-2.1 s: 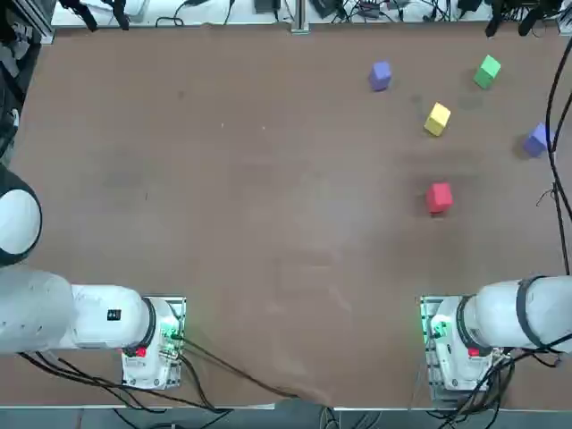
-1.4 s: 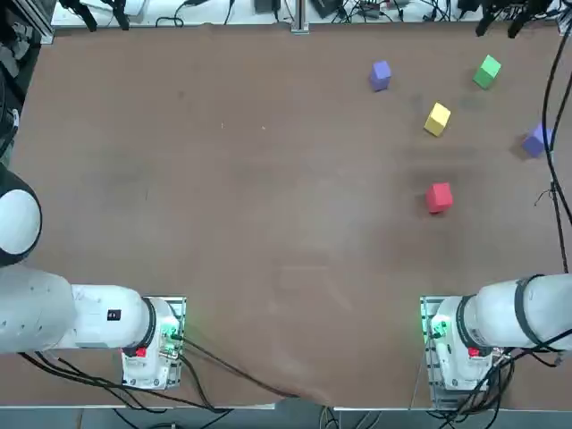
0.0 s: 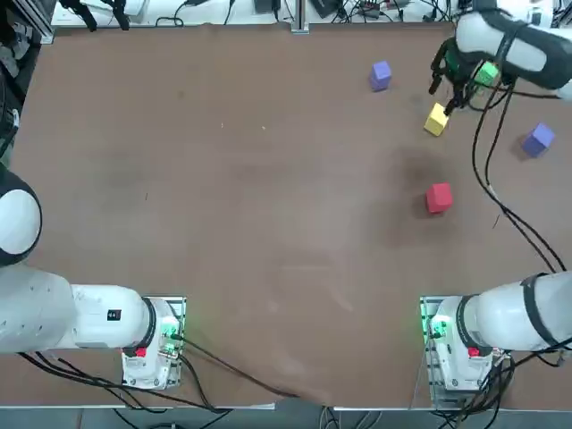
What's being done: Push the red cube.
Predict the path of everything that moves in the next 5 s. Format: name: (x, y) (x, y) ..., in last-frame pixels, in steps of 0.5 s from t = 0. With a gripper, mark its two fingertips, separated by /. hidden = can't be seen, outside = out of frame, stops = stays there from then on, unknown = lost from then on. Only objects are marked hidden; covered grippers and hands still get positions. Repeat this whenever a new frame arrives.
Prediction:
red cube: (439, 198) (439, 198) (439, 198) (439, 198) (439, 198) (439, 198) (439, 198) (440, 198) (443, 198) (447, 198) (455, 198)
right gripper: (431, 93)/(447, 114) (423, 121)/(431, 146) (416, 145)/(419, 168) (412, 167)/(415, 186) (411, 181)/(414, 198) (410, 189)/(413, 205) (412, 192)/(417, 207) (416, 194)/(420, 208) (423, 195)/(427, 210) (431, 196)/(434, 210) (439, 197)/(442, 210)

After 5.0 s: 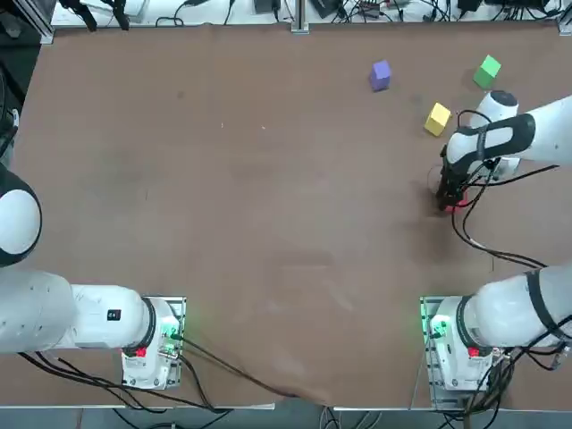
red cube: (455, 198) (465, 198) (478, 201) (493, 206) (508, 209) (518, 208) (528, 207) (537, 206) (544, 205) stops
right gripper: (439, 197)/(442, 210) (449, 197)/(451, 211) (461, 199)/(466, 214) (476, 203)/(480, 218) (489, 206)/(494, 222) (499, 206)/(505, 221) (510, 206)/(516, 220) (519, 206)/(526, 220) (526, 207)/(532, 221) (529, 208)/(536, 222) (527, 204)/(536, 219)

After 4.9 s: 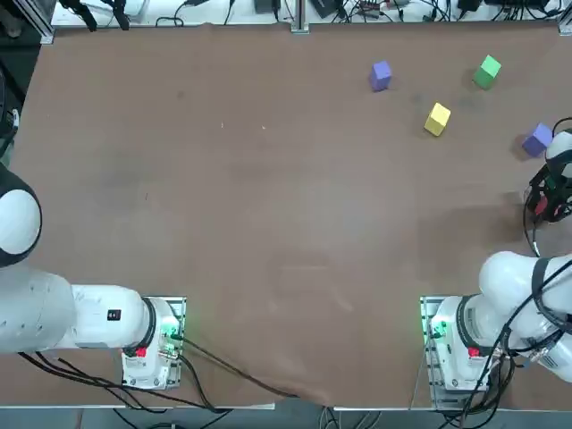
right gripper: (528, 207)/(536, 222) (523, 193)/(534, 212) (517, 179)/(533, 202) (498, 132)/(518, 152) (483, 90)/(508, 108) (481, 66)/(509, 79) (479, 42)/(510, 50) (475, 25)/(508, 28) (468, 26)/(500, 27) (472, 30)/(504, 29) (478, 38)/(510, 38)

